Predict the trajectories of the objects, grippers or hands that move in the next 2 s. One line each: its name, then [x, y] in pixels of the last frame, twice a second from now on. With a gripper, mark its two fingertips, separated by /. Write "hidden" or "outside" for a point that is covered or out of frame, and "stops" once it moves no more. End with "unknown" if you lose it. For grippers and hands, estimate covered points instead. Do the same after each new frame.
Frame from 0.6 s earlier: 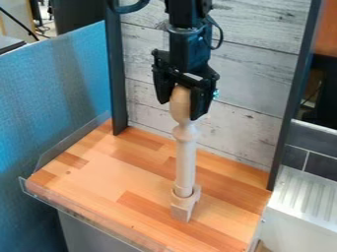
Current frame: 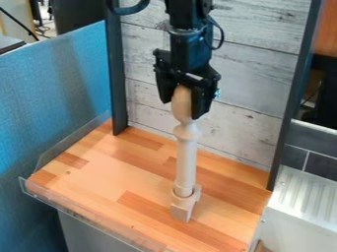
egg-shaped wooden finial: [185, 112] [177, 82] [167, 88] [149, 118] [149, 133]
black robot gripper: [166, 102]/[196, 117] [158, 75]/[190, 85] [151, 82]/[181, 92] [134, 113]/[162, 121] [133, 129]/[161, 134]

